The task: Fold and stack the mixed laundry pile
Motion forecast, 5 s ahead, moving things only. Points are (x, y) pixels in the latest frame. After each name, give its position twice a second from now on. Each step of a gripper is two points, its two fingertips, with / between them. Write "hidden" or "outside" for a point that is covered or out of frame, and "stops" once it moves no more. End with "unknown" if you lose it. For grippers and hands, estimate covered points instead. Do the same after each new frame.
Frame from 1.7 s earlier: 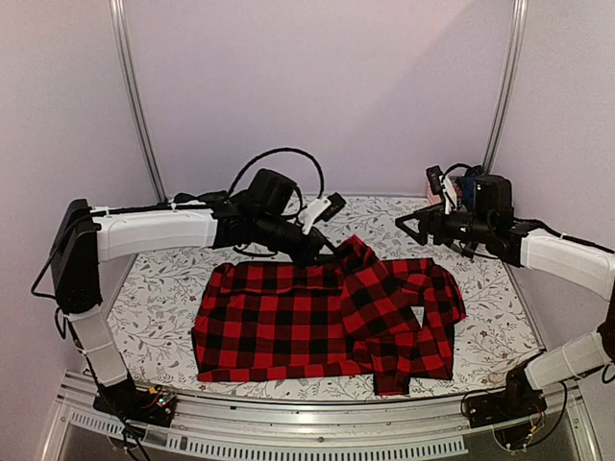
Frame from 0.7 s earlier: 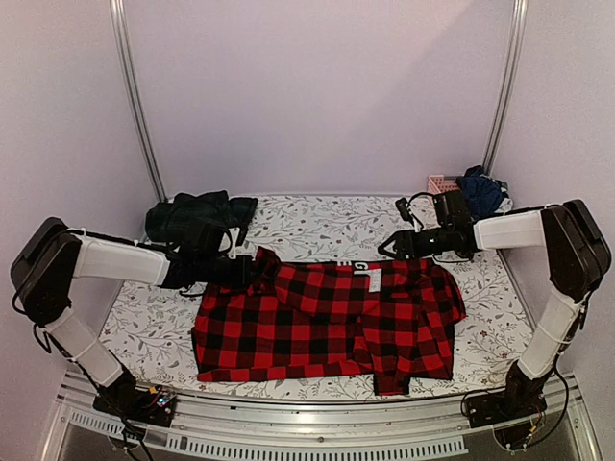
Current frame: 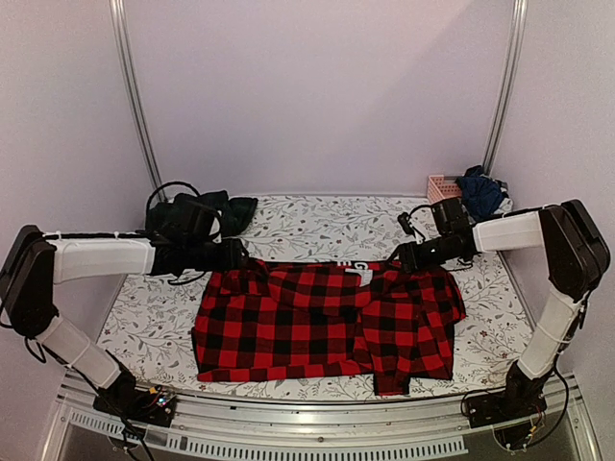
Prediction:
red and black plaid shirt: (329, 320) (324, 302) (318, 284) (318, 282) (318, 282) (318, 283) (322, 288) (325, 295) (324, 295) (322, 289) (320, 287)
robot's left gripper: (226, 258)/(248, 256) (240, 280)/(252, 279) (232, 243)/(247, 240) (254, 235)/(276, 237) (332, 326)/(348, 334) (356, 336)/(361, 338) (393, 359)/(393, 360) (378, 349)/(378, 350) (367, 296)/(367, 297) (350, 240)/(351, 241) (341, 230)/(341, 232)
robot's right gripper: (387, 264)/(402, 262) (383, 268)/(397, 266) (371, 238)/(385, 237) (392, 242)/(407, 243) (401, 261)/(416, 263) (404, 261)/(419, 263) (411, 253)/(427, 254) (406, 254)/(418, 255) (397, 271)/(403, 262) (399, 288)/(400, 266) (389, 289)/(394, 269)

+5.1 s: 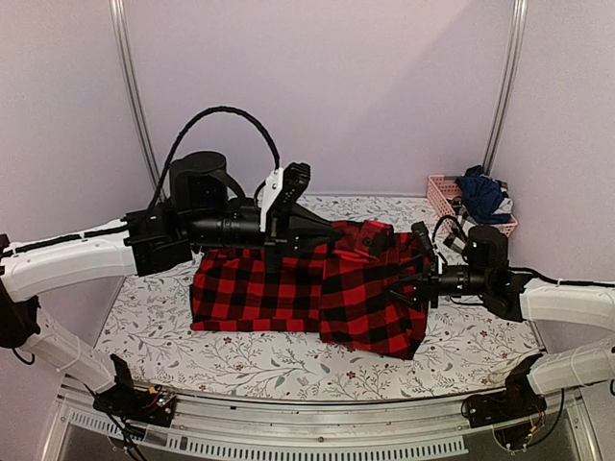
red and black plaid shirt: (320, 286) (318, 287) (317, 286) (317, 286) (317, 285) (319, 281) (320, 271) stops
robot's left gripper: (340, 232)/(340, 233) (332, 325)/(330, 343) (215, 288)/(237, 289) (187, 326)/(202, 309) (194, 330)/(199, 322) (197, 306)/(197, 306) (199, 276)/(199, 276) (205, 264)/(205, 263) (208, 270)/(210, 269) (190, 260)/(219, 240) (202, 237)/(232, 223)
robot's right gripper: (383, 290)/(388, 273) (385, 273)/(385, 273) (396, 286)/(396, 286) (398, 287)/(398, 286) (399, 288)/(399, 288) (400, 261)/(400, 260) (401, 210)/(402, 209) (391, 198)/(391, 198) (378, 191)/(378, 190) (375, 201)/(377, 198) (390, 212)/(405, 210)

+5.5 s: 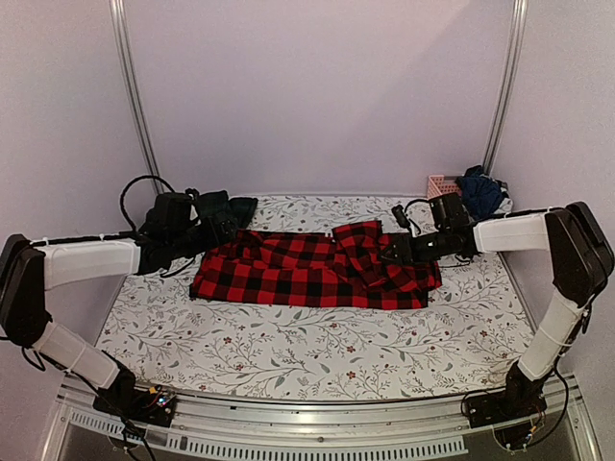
robot's left gripper: (206, 238)/(236, 226) (205, 239)/(236, 225) (204, 239)/(235, 225) (204, 239)/(235, 225) (216, 240)/(247, 229) (229, 248)/(257, 237) (229, 251)/(250, 239) (269, 254)/(282, 240) (281, 247)/(284, 241) (274, 244)/(274, 244) (247, 273)/(248, 273)
robot's right gripper: (379, 256)/(388, 257) (377, 270)/(387, 272) (377, 271)/(390, 272) (376, 270)/(384, 271) (367, 245)/(367, 246) (321, 230)/(321, 230) (301, 237)/(301, 237) (298, 233)/(299, 234) (296, 239)/(296, 239) (318, 257)/(322, 258) (364, 246)/(380, 241)

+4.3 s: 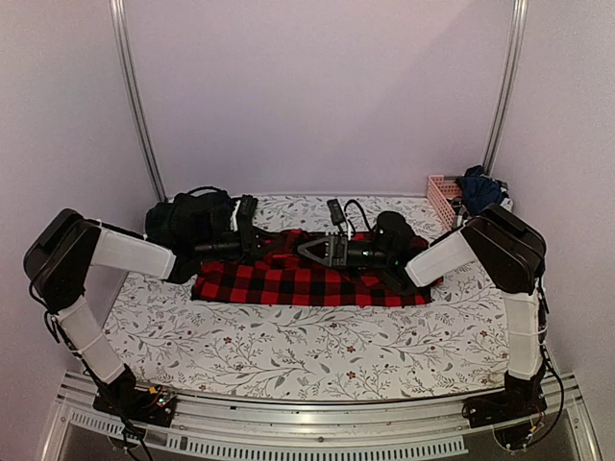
robot's left gripper: (281, 241)/(281, 240) (254, 281)/(255, 280) (256, 252)/(256, 252) (251, 223)/(251, 223) (248, 214)/(249, 214) (245, 216)/(245, 215) (231, 240)/(231, 239) (267, 192)/(267, 192) (243, 218)/(244, 218) (214, 247)/(232, 236) (224, 239)/(252, 238)
robot's right gripper: (299, 250)/(300, 250) (352, 233)/(363, 232) (365, 256)/(382, 247) (370, 254)/(382, 245) (378, 259)/(378, 259) (379, 253)/(380, 253) (366, 279)/(373, 273) (374, 274)/(390, 262) (383, 261)/(402, 249) (376, 270)/(392, 260) (374, 269)/(390, 259)

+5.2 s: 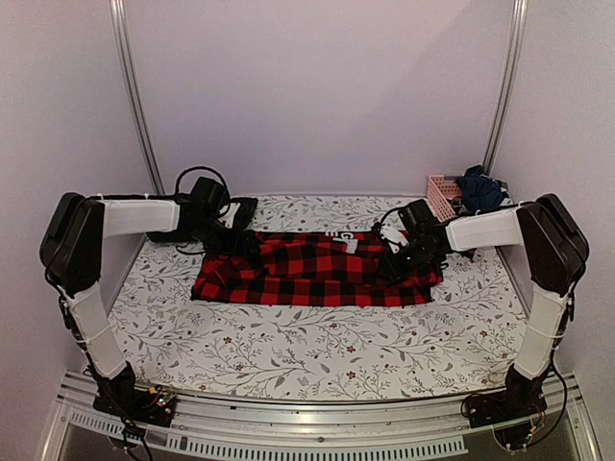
red and black plaid shirt: (318, 269) (319, 269) (319, 269) (320, 273) (324, 284) (328, 298) (328, 304) (335, 304) stops
robot's left gripper: (233, 250)/(260, 252) (262, 242)/(267, 243) (237, 231)/(266, 235) (230, 257)/(260, 259) (252, 309)/(284, 315) (266, 281)/(298, 285) (277, 299)/(289, 302) (286, 330)/(303, 334) (286, 286)/(307, 287) (303, 291)/(320, 291) (301, 294)/(320, 294)
robot's right gripper: (377, 274)/(391, 266) (390, 271)/(395, 268) (391, 262)/(405, 257) (368, 267)/(381, 263) (381, 257)/(393, 256) (373, 247)/(385, 243) (378, 269)/(388, 268) (350, 252)/(358, 250) (368, 246)/(378, 245) (368, 301)/(375, 302) (358, 309)/(367, 310)

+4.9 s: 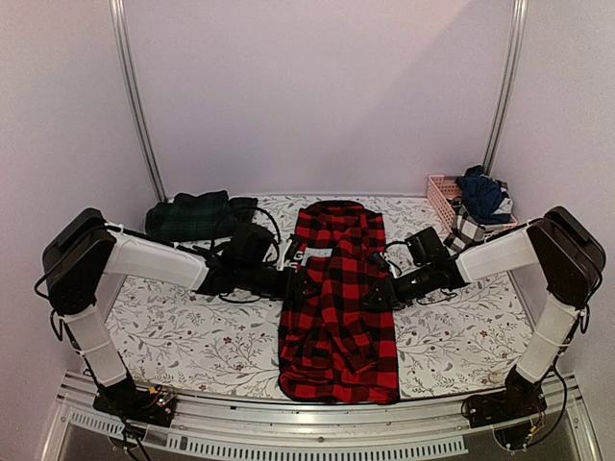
red and black plaid shirt: (339, 304) (339, 304) (339, 304) (339, 304) (339, 304) (338, 299) (332, 283) stops
robot's left gripper: (302, 292)/(321, 292) (300, 294)/(320, 294) (292, 286)/(318, 287) (292, 279)/(320, 281) (304, 266)/(320, 269) (329, 288)/(336, 289) (295, 255)/(309, 254) (344, 289)/(356, 309) (350, 309)/(360, 333) (355, 312)/(359, 324) (352, 311)/(356, 322)
robot's right gripper: (359, 306)/(367, 307) (354, 318)/(359, 319) (371, 304)/(371, 304) (378, 325)/(381, 326) (367, 276)/(376, 276) (351, 279)/(359, 280) (348, 250)/(354, 251) (352, 242)/(358, 244) (340, 262)/(346, 263) stops

